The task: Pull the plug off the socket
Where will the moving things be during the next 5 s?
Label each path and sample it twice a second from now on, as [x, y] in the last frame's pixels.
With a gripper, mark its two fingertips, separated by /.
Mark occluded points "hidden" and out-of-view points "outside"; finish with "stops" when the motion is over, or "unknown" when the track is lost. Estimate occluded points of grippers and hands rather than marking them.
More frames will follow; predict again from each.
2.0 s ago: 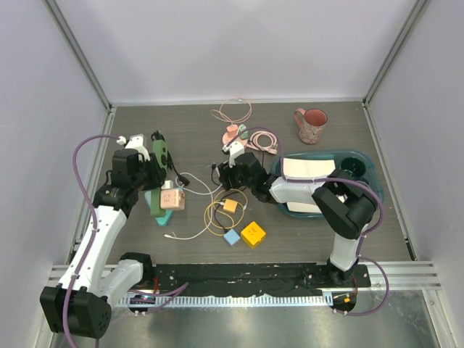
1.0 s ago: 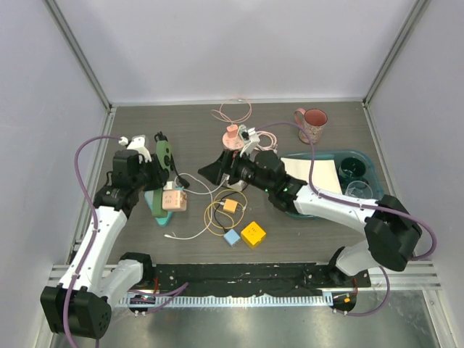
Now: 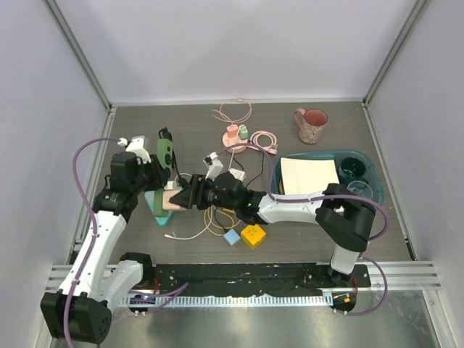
green power strip: [162, 178] [166, 179] [170, 181] [173, 182] [176, 182] [177, 181] [174, 181] [167, 181] [169, 173] [184, 160] [188, 157]
pink cube adapter: [174, 200] [178, 201] [183, 202] [187, 202] [191, 201] [193, 199] [194, 195] [199, 185] [208, 184] [207, 191] [207, 192]
small white plug: [171, 186] [174, 187] [178, 188] [181, 188] [184, 187] [185, 186] [182, 186] [175, 188] [176, 178] [189, 164] [192, 160]
robot's left gripper: [161, 175]/[168, 174] [162, 177]/[170, 176] [167, 178]/[175, 177] [167, 179]/[175, 178] [171, 181]/[178, 181] [174, 179]/[182, 178] [173, 177]/[181, 177] [164, 178]/[172, 178] [166, 169]/[174, 168] [184, 157]/[189, 155] [190, 153]/[195, 151]
robot's right gripper: [173, 200]/[183, 200] [176, 201]/[187, 200] [185, 198]/[195, 198] [183, 199]/[195, 198] [190, 200]/[200, 200] [196, 197]/[205, 196] [195, 194]/[206, 194] [200, 185]/[209, 184] [205, 182]/[216, 180] [203, 190]/[214, 189] [201, 171]/[215, 165]

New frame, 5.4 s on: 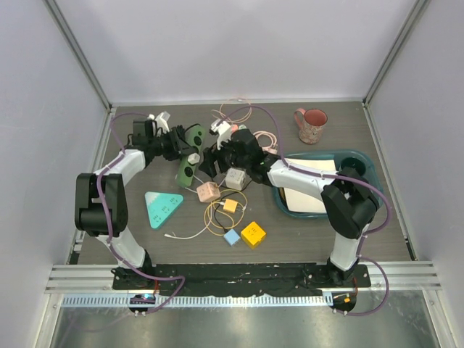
green power strip: [191, 156] [191, 157] [192, 158] [193, 159] [194, 160] [195, 162] [198, 163] [200, 165] stops
small white plug: [194, 159] [193, 159] [193, 159] [194, 160] [195, 161] [197, 162] [199, 165] [202, 167] [203, 167] stops
robot's left gripper: [191, 153]/[196, 151] [192, 155]/[197, 152] [193, 156]/[197, 153] [193, 156]/[197, 153] [191, 156]/[196, 154] [194, 159]/[199, 157] [196, 162]/[201, 160] [198, 161]/[203, 159] [199, 162]/[205, 160] [199, 162]/[204, 160] [199, 157]/[205, 155]
robot's right gripper: [199, 168]/[212, 157] [192, 166]/[201, 152] [194, 162]/[197, 158] [192, 164]/[197, 157] [192, 164]/[196, 158] [197, 165]/[201, 160] [200, 167]/[203, 162] [204, 168]/[207, 162] [204, 167]/[208, 162] [206, 168]/[210, 163] [207, 163]/[211, 158]

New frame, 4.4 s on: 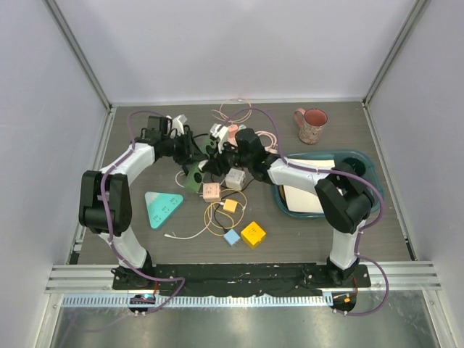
green power strip: [201, 164] [202, 163] [202, 162] [193, 162] [182, 163] [170, 156] [162, 151] [160, 152] stops
small white plug: [203, 165] [206, 165] [207, 164] [214, 159] [225, 149] [224, 147] [216, 151] [209, 154] hidden hidden [210, 159]
robot's left gripper: [199, 161]/[204, 159] [200, 158]/[205, 156] [202, 160]/[207, 159] [201, 157]/[207, 156] [182, 162]/[189, 161] [158, 150]/[163, 147] [158, 149]/[164, 146] [150, 150]/[162, 142] [136, 146]/[155, 134] [147, 164]/[166, 150] [152, 162]/[169, 148]
robot's right gripper: [205, 167]/[209, 162] [207, 164]/[210, 158] [210, 167]/[214, 162] [212, 165]/[215, 160] [222, 144]/[226, 139] [226, 147]/[232, 144] [218, 155]/[223, 152] [207, 158]/[212, 155] [206, 160]/[214, 156] [202, 153]/[218, 146] [249, 121]/[262, 118]

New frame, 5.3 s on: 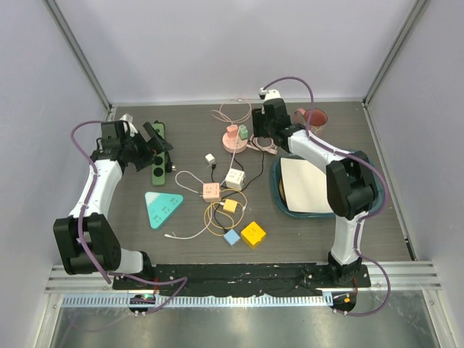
round pink socket: [234, 143] [234, 142] [233, 141] [233, 142] [231, 146] [230, 148] [230, 149] [230, 149] [231, 150] [232, 151] [235, 152]
robot's left gripper: [154, 160]/[171, 147] [156, 160]/[172, 146] [162, 160]/[176, 147] [189, 148]/[199, 141] [214, 140]/[216, 138] [227, 144]/[229, 143] [227, 146]/[228, 145] [226, 146]/[228, 145] [227, 146]/[229, 145] [229, 147]/[232, 146] [231, 148]/[234, 147]
robot's right gripper: [255, 129]/[270, 127] [245, 140]/[258, 137] [238, 135]/[250, 133] [238, 133]/[244, 132] [237, 138]/[243, 137] [235, 140]/[241, 139] [234, 140]/[240, 139] [234, 140]/[240, 139] [235, 141]/[241, 139] [238, 142]/[244, 141] [240, 143]/[246, 142]

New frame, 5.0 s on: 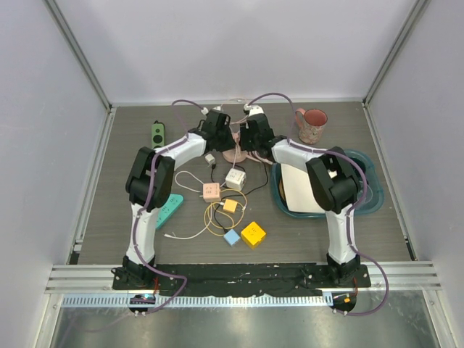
mint green plug: hidden hidden hidden hidden hidden [246, 136] [251, 125] [257, 113] hidden [256, 128] [256, 127]
robot's left gripper: [232, 148]/[235, 147] [235, 150]/[238, 149] [228, 152]/[239, 148] [217, 158]/[229, 154] [221, 159]/[231, 153] [228, 154]/[232, 151] stops
robot's right gripper: [240, 143]/[246, 142] [242, 145]/[248, 143] [243, 145]/[250, 144] [238, 146]/[244, 145] [239, 142]/[245, 143] [242, 140]/[247, 140] [241, 131]/[247, 130] [253, 119]/[258, 120] [250, 123]/[263, 126] [260, 125]/[261, 125] [261, 113]/[267, 114]

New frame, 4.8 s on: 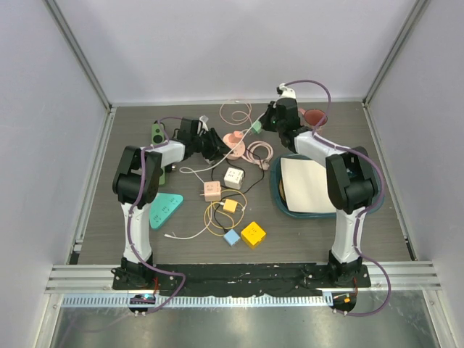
mint green plug: [256, 127] hidden hidden hidden hidden hidden hidden hidden hidden hidden [263, 134]
salmon pink plug: [238, 136] [238, 136] [238, 136] [239, 138] [241, 138] [244, 138] [244, 139] [244, 139] [244, 139] [246, 136] [245, 122]
robot's right gripper: [262, 120]/[262, 120] [260, 114]/[273, 117] [240, 128]/[254, 125] [235, 140]/[245, 130] [236, 142]/[245, 131] [238, 143]/[243, 135] [238, 143]/[241, 136] [239, 143]/[243, 136] [241, 143]/[244, 137] [244, 141]/[248, 136] [242, 123]/[247, 118]

